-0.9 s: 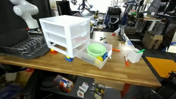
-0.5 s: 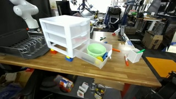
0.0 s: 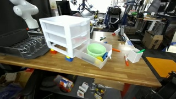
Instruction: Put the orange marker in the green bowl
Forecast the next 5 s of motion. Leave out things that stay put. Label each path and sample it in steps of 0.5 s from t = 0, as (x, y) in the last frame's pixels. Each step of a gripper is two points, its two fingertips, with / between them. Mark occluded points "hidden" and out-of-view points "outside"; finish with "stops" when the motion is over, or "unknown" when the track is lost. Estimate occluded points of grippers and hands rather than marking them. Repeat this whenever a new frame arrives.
gripper: (169, 11)/(160, 12) (150, 17)/(143, 21) (136, 26)/(132, 31) (136, 26)/(132, 31) (130, 32)/(126, 37) (124, 38)/(121, 43) (120, 42)/(117, 47) (118, 45)/(115, 50) (118, 48)/(116, 51) (118, 49)/(116, 52) (117, 51)/(116, 52)

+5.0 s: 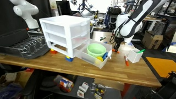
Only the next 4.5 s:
orange marker: (114, 50) (115, 50) (115, 44) (113, 41) (108, 42) (104, 48) (104, 52) (102, 52) (99, 52) (97, 52)
gripper: (117, 51)/(116, 52) (117, 51)/(117, 51) (120, 45)/(119, 46) (118, 39)/(118, 39) (113, 39)/(113, 40) (109, 47)/(109, 48) (107, 49)/(108, 50) (105, 48)/(106, 49) (103, 42)/(109, 45) (105, 36)/(114, 42)

